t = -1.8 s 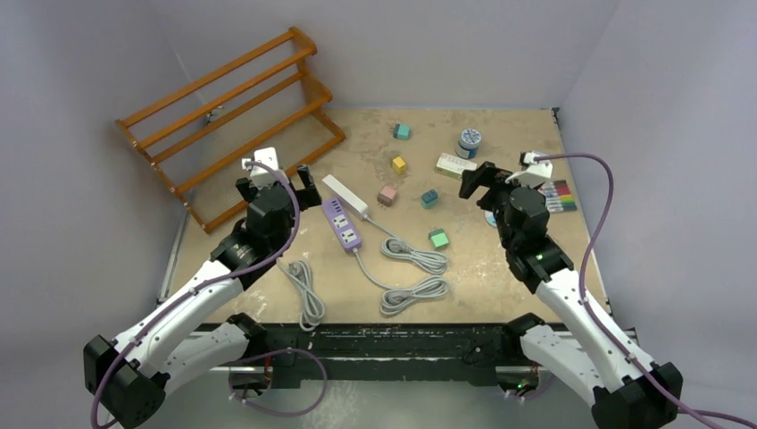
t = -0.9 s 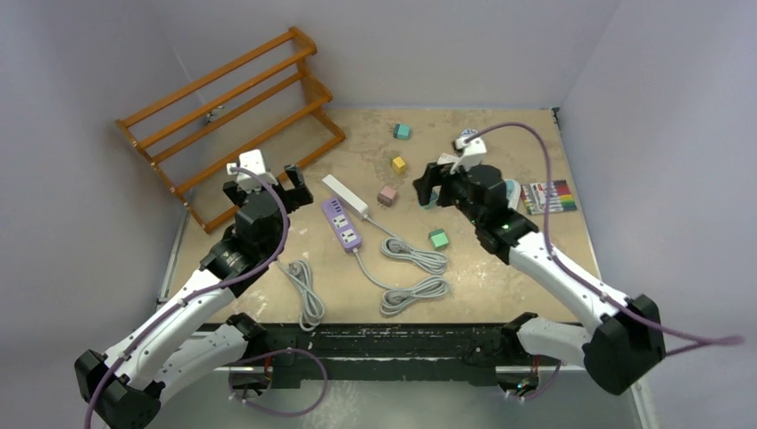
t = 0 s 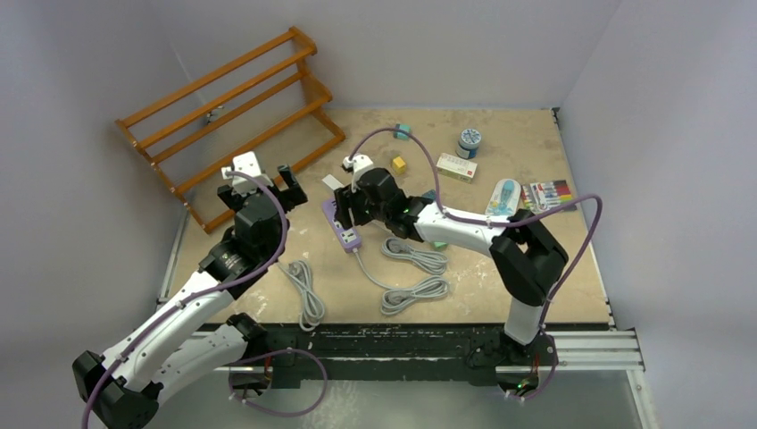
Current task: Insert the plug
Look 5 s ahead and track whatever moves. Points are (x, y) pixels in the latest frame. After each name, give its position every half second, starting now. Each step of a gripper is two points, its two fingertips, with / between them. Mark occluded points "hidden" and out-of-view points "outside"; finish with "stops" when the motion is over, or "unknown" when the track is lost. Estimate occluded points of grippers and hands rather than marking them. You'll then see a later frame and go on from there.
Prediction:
green plug adapter: (439, 239) hidden hidden hidden (439, 239) (439, 239) hidden hidden (402, 210) stops
robot's left gripper: (252, 186)/(290, 173) (251, 186)/(290, 173) (251, 186)/(289, 173) (251, 187)/(290, 174) (251, 187)/(290, 174) (252, 187)/(292, 174) (254, 187)/(294, 175) (255, 186)/(294, 175) (317, 180)/(345, 184) (376, 196)/(395, 210) (391, 201)/(403, 208)
robot's right gripper: (336, 216)/(355, 205) (334, 239)/(354, 226) (343, 245)/(359, 235) (337, 261)/(364, 245) (422, 209)/(449, 212) (428, 233)/(451, 234) (426, 240)/(447, 239) (431, 240)/(445, 239) (419, 197)/(432, 189) (397, 220)/(407, 206) (396, 219)/(405, 204)

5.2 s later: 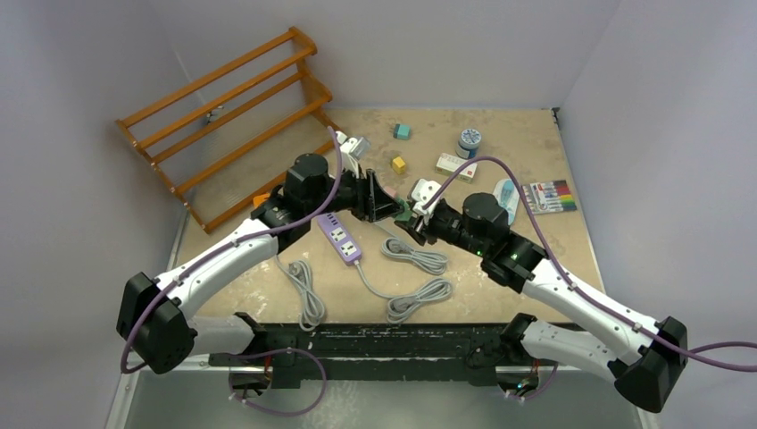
green plug adapter: (403, 211) (403, 209) (396, 199) (343, 161) (335, 152) (341, 156) (352, 162) (352, 163) (355, 167) (376, 169) (402, 171)
robot's left gripper: (394, 202)/(403, 207) (399, 203)/(403, 205) (393, 193)/(397, 195) (330, 151)/(335, 152) (323, 144)/(325, 147) (332, 149)/(333, 153) (345, 155)/(345, 160) (346, 156)/(346, 161) (348, 159)/(348, 164) (343, 155)/(346, 168) (284, 161)/(308, 153)
robot's right gripper: (396, 219)/(405, 204) (396, 218)/(405, 203) (385, 224)/(408, 191) (394, 175)/(425, 165) (388, 177)/(398, 156) (365, 186)/(369, 165) (364, 169)/(362, 155) (357, 168)/(355, 160) (356, 168)/(353, 161) (357, 167)/(357, 163) (408, 149)/(416, 147)

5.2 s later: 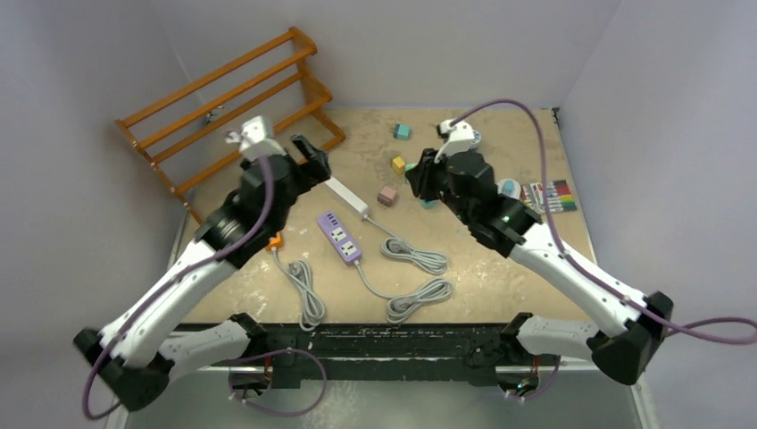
robot's left gripper: (292, 166)/(325, 153) (298, 188)/(330, 174) (309, 214)/(333, 205) (315, 223)/(332, 218) (296, 200)/(322, 187) (298, 212)/(320, 201) (304, 215)/(325, 204) (310, 221)/(331, 209) (315, 226)/(336, 214) (320, 226)/(332, 217) (330, 244)/(348, 230)
robot's right gripper: (410, 171)/(419, 169) (391, 211)/(399, 209) (355, 237)/(362, 232) (353, 236)/(360, 232) (346, 235)/(353, 230) (345, 245)/(351, 240) (343, 244)/(350, 239) (343, 238)/(350, 234) (343, 228)/(350, 224) (350, 234)/(357, 230) (363, 244)/(370, 240)

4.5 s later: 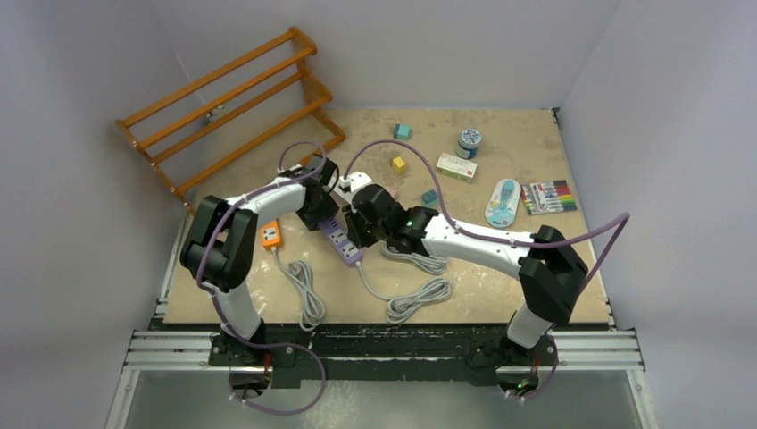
purple power strip: (342, 239) (348, 245) (354, 251) stops
robot's left gripper: (320, 227)/(332, 218) (329, 244)/(349, 229) (329, 242)/(351, 224) (333, 246)/(350, 232) (335, 245)/(349, 234) (334, 245)/(348, 234) (332, 244)/(345, 233) (333, 244)/(346, 233) (330, 245)/(347, 231) stops
robot's right gripper: (351, 235)/(358, 230) (363, 244)/(370, 239) (361, 241)/(368, 236) (360, 241)/(367, 236) (353, 250)/(359, 245) (350, 253)/(356, 248) (348, 251)/(355, 246) stops

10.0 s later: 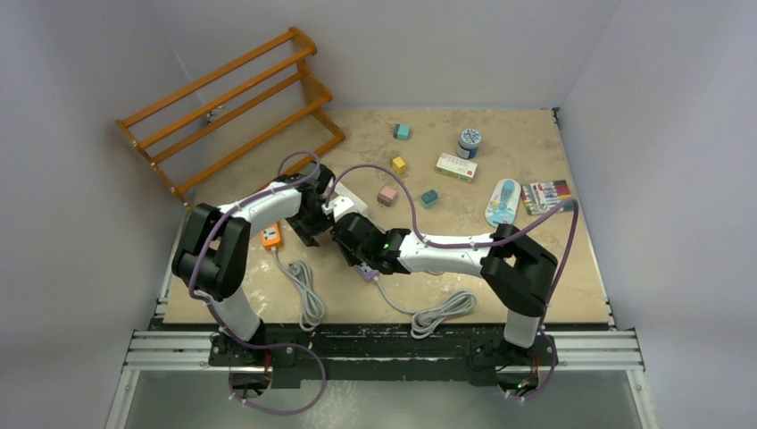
purple power strip: (356, 257) (358, 258) (359, 258) (353, 253) (347, 247) (340, 244) stops
yellow plug adapter: (399, 164) (399, 164) (399, 164) (399, 164) (399, 164) hidden hidden hidden hidden (402, 159) (396, 181)
robot's left gripper: (318, 243)/(335, 230) (317, 243)/(335, 229) (312, 236)/(334, 221) (281, 184)/(310, 173) (271, 193)/(298, 184) (261, 192)/(291, 181) (268, 198)/(298, 190) (272, 199)/(303, 191) (272, 199)/(301, 192) (273, 194)/(301, 188) (336, 181)/(358, 200)
robot's right gripper: (348, 256)/(355, 251) (350, 262)/(360, 254) (349, 257)/(377, 239) (378, 286)/(398, 272) (358, 275)/(369, 268) (362, 197)/(390, 191) (394, 170)/(419, 169) (393, 168)/(410, 166) (396, 163)/(403, 161) (399, 156)/(407, 154) (400, 186)/(405, 180)

